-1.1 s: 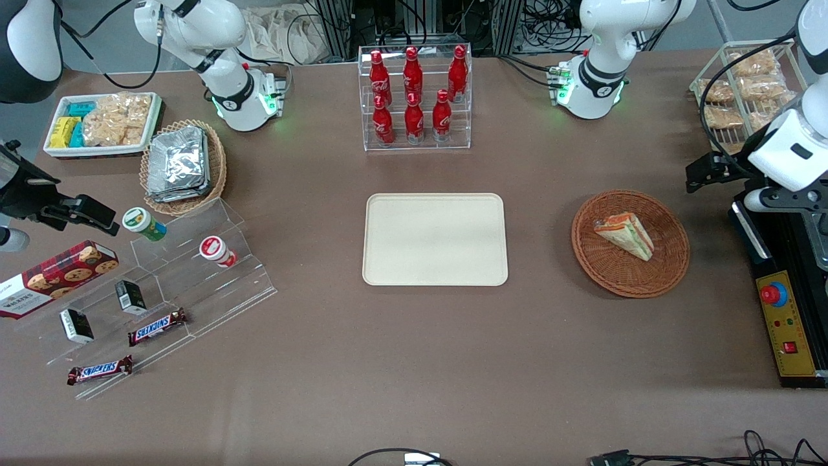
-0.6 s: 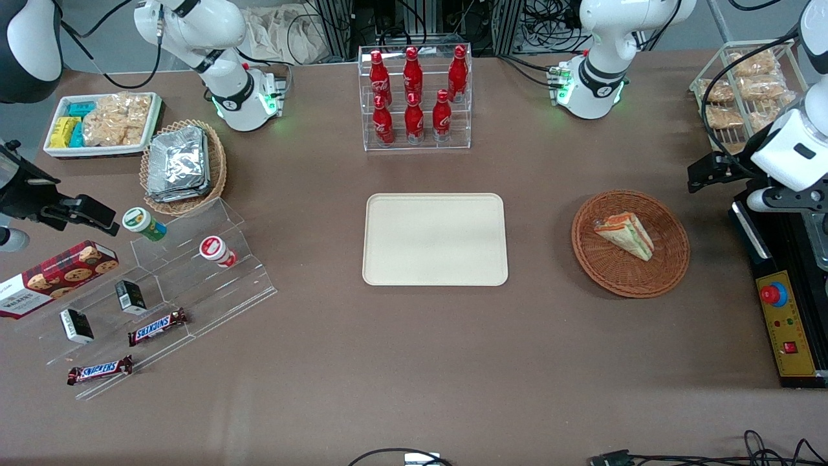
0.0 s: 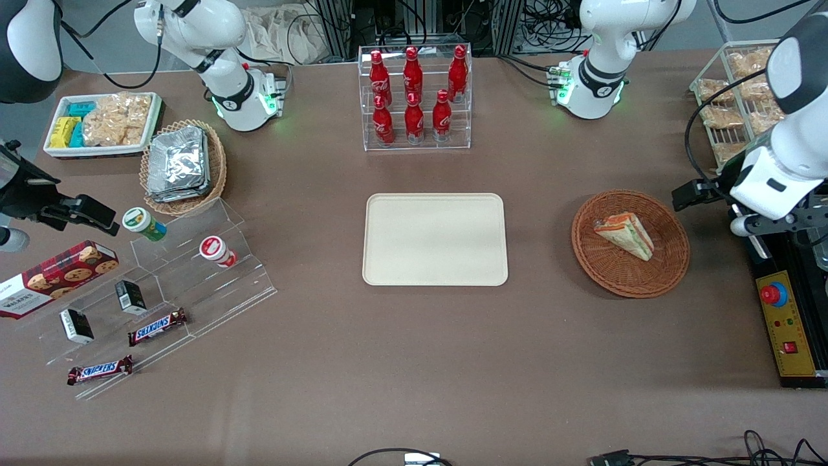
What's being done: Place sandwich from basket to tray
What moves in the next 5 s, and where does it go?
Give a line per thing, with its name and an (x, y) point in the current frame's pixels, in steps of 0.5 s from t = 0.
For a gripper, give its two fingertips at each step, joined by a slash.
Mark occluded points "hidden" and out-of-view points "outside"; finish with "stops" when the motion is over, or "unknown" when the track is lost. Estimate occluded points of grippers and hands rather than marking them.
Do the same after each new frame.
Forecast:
triangular sandwich: (626, 234) (626, 234) (626, 234) (626, 234) (626, 234) (626, 234) (627, 235) (623, 235) (600, 234) (576, 232) (551, 230)
gripper: (677, 207)/(724, 201) (658, 224)/(697, 209) (643, 228)/(676, 211) (629, 231)/(657, 212) (621, 232)/(646, 213) (615, 237)/(639, 219) (615, 238)/(630, 226) (625, 233)/(631, 228) (622, 224)/(630, 221) (588, 224)/(599, 222) (539, 212)/(550, 212)

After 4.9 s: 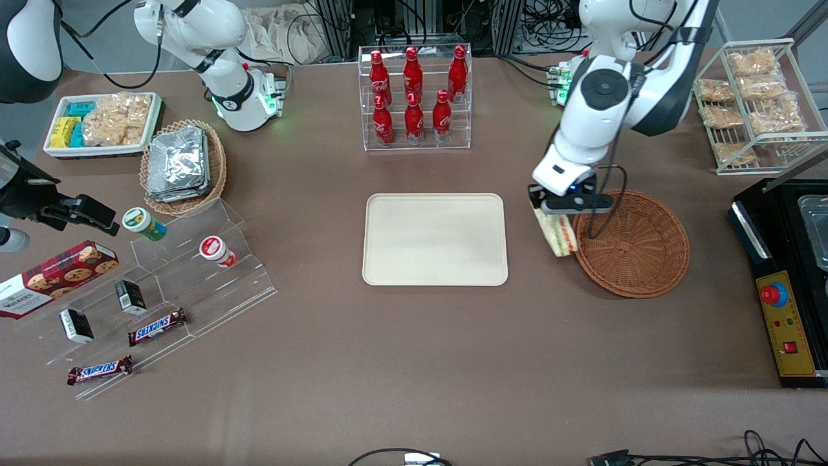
triangular sandwich: (556, 230) (525, 230) (493, 229) (477, 232) stops
gripper: (548, 215)/(559, 214) (502, 200)/(511, 201) (478, 207)/(486, 208) (472, 214)/(478, 216) (472, 218)/(478, 220) (466, 216)/(484, 222) (459, 219)/(492, 226) (477, 243)/(514, 242) (538, 256)/(577, 245) (600, 255)/(641, 243) (646, 237)/(691, 229)

